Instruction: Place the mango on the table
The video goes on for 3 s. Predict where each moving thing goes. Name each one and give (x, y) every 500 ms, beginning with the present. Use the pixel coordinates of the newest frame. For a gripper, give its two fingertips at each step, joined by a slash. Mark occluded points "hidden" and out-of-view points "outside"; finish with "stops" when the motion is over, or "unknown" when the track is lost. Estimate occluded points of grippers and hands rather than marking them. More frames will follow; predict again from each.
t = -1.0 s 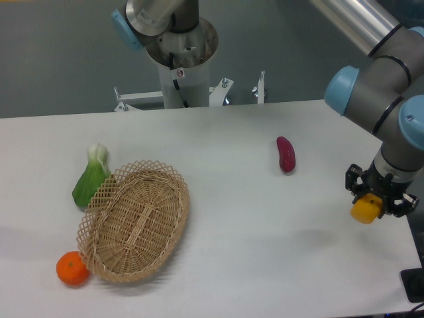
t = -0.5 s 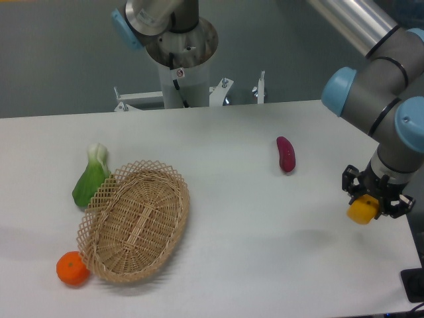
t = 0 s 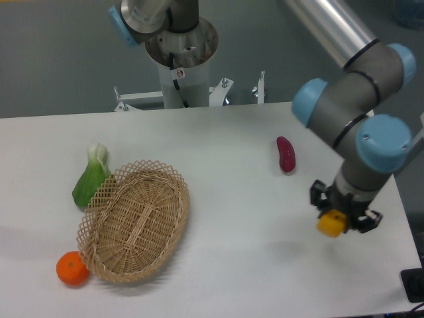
yellow mango: (333, 223) (271, 243) (230, 253) (213, 268) (211, 272) stops
gripper: (350, 228)/(326, 215) (280, 252)/(258, 238) (243, 251)/(222, 234) (245, 252)/(214, 229) (271, 236)/(239, 215) (333, 219)/(298, 198) (377, 202)/(342, 180)

